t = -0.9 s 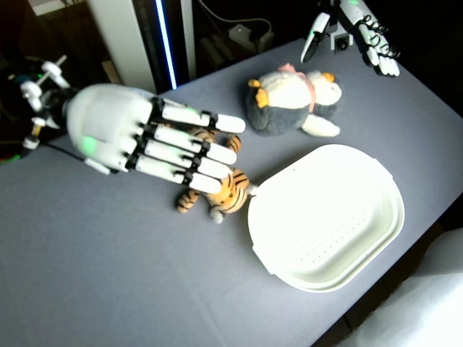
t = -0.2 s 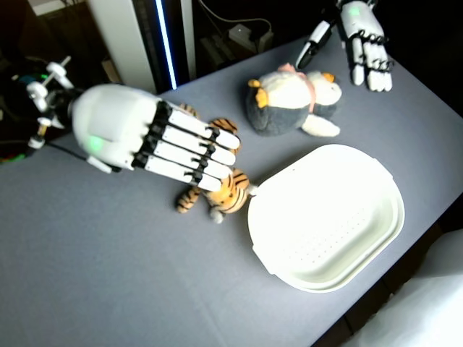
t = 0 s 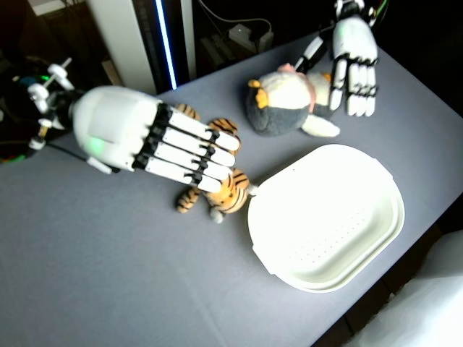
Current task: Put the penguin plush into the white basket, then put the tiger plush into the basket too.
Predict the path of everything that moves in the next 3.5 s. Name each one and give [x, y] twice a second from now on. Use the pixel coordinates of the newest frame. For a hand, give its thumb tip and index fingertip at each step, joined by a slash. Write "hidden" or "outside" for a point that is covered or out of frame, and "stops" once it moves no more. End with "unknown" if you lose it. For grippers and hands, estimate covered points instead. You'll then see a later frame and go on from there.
grey and white penguin plush: [293, 102] [330, 98] [375, 117] [365, 160] [361, 176] stops
orange striped tiger plush: [213, 164] [213, 164] [213, 164] [213, 164] [213, 164] [216, 163] [205, 150] [283, 188]
left robot hand: [178, 132]/[238, 145] [178, 133]/[238, 145] [179, 134]/[238, 148] [179, 133]/[237, 145] [177, 103]/[222, 111] [201, 124]/[234, 134] [200, 116]/[225, 123] [275, 129]/[312, 130]
right robot hand: [297, 72]/[333, 108] [331, 68]/[367, 100] [374, 85]/[418, 116] [362, 126]/[406, 171] [331, 101]/[404, 105] [322, 77]/[405, 62] [328, 78]/[405, 67] [325, 76]/[402, 65]

